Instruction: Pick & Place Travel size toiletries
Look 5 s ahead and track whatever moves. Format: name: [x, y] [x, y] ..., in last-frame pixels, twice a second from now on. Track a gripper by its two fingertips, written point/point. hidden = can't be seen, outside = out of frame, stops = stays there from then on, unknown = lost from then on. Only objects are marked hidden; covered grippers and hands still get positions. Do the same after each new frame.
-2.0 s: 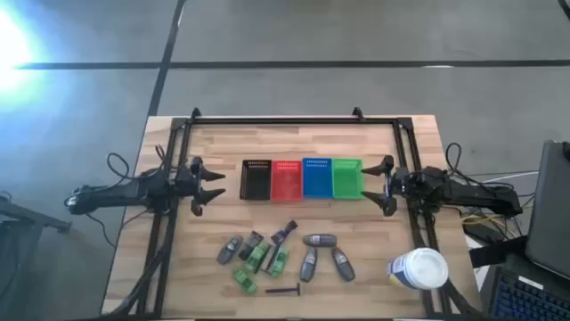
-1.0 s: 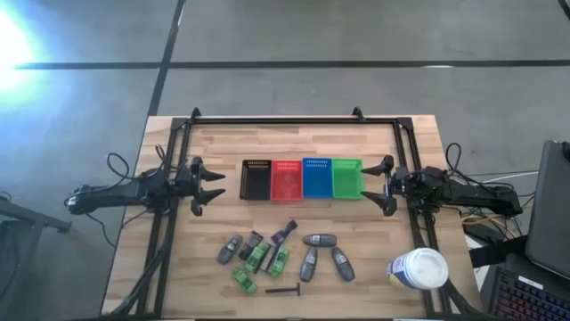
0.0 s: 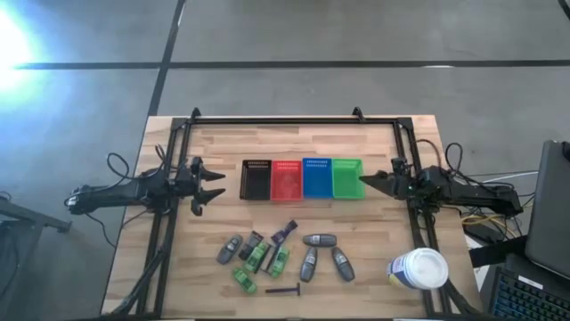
robot's right gripper: [367, 182]/[359, 179] [378, 189]/[364, 183] [390, 206]/[370, 199] [387, 195]/[368, 193] [348, 214]/[354, 215] [343, 242]/[359, 236] [337, 263]/[353, 251] [336, 271]/[352, 258] stops

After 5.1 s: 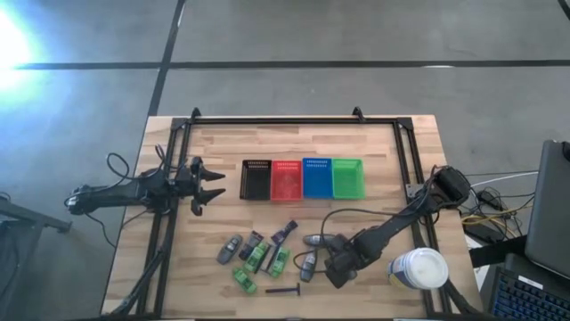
robot's right gripper: [338, 273]/[353, 259] [339, 273]/[353, 258] [338, 272]/[352, 257] [338, 265]/[353, 252] [342, 264]/[356, 248] [342, 265]/[355, 249] [341, 265]/[354, 249] [344, 265]/[356, 248] [343, 264]/[355, 247] [345, 264]/[353, 251] [343, 263]/[350, 254]

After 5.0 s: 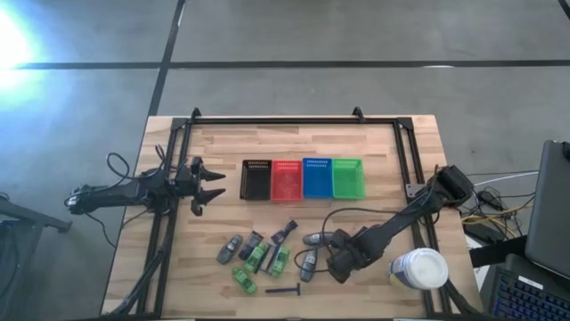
robot's right gripper: [343, 263]/[350, 254] [343, 215]/[354, 213] [338, 181]/[349, 181] [334, 182]/[347, 182] [329, 186]/[343, 182] [332, 239]/[337, 222] [325, 249]/[323, 227] [325, 255]/[321, 236] [324, 245]/[325, 233] [348, 206]/[358, 202] [346, 206]/[355, 202]

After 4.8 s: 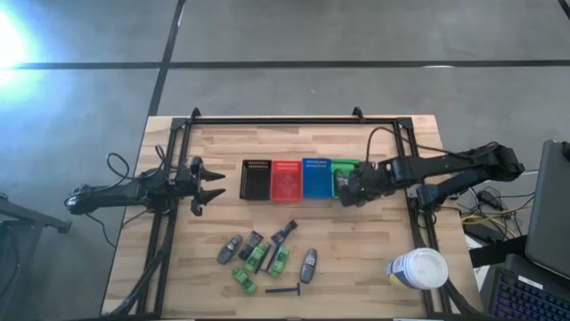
gray roll-on deodorant bottle: hidden hidden hidden hidden hidden hidden [339, 229] [339, 230] [340, 228] [342, 226] [349, 200]
robot's right gripper: [347, 199]/[357, 197] [347, 234]/[351, 225] [347, 241]/[345, 229] [347, 238]/[341, 223] [340, 239]/[355, 225] [331, 231]/[349, 240] [330, 226]/[347, 237] [332, 227]/[348, 237] [334, 224]/[348, 228] [333, 225]/[345, 224] [340, 202]/[351, 201]

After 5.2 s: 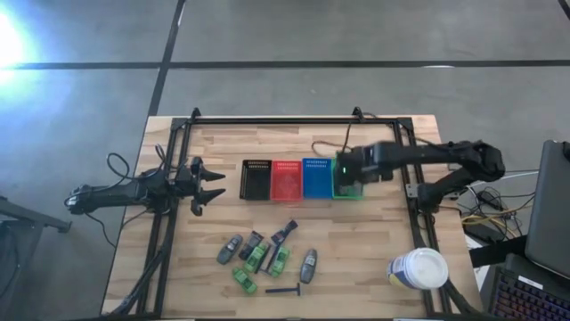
gray roll-on deodorant bottle: [308, 267] [308, 267] [308, 267] [308, 267] [308, 267] [306, 269] hidden hidden hidden [351, 184] [348, 179]
robot's right gripper: [349, 182]/[360, 181] [347, 181]/[358, 178] [339, 180]/[357, 174] [318, 225]/[335, 222] [301, 257]/[318, 257] [292, 270]/[314, 271] [294, 275]/[310, 277] [300, 265]/[312, 266] [321, 210]/[334, 211] [346, 189]/[357, 189] [342, 182]/[355, 181]

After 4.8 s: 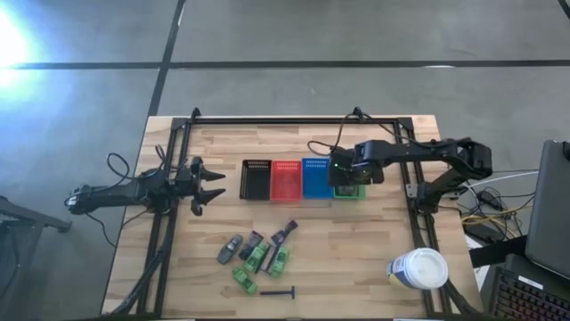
robot's left gripper: [225, 177]/[225, 189] [225, 177]/[225, 189] [225, 177]/[225, 189] [225, 177]/[225, 189] [224, 173]/[224, 183] [224, 175]/[224, 176] [215, 185]/[221, 192] [220, 214]/[225, 224] [217, 241]/[226, 253] [221, 248]/[233, 267] [227, 247]/[236, 263]
robot's right gripper: [342, 185]/[353, 184] [339, 182]/[356, 180] [323, 196]/[343, 193] [291, 225]/[310, 221] [286, 229]/[305, 222] [294, 227]/[311, 218] [299, 201]/[315, 195] [328, 192]/[344, 189] [345, 207]/[363, 201] [339, 214]/[357, 204] [333, 216]/[350, 207]

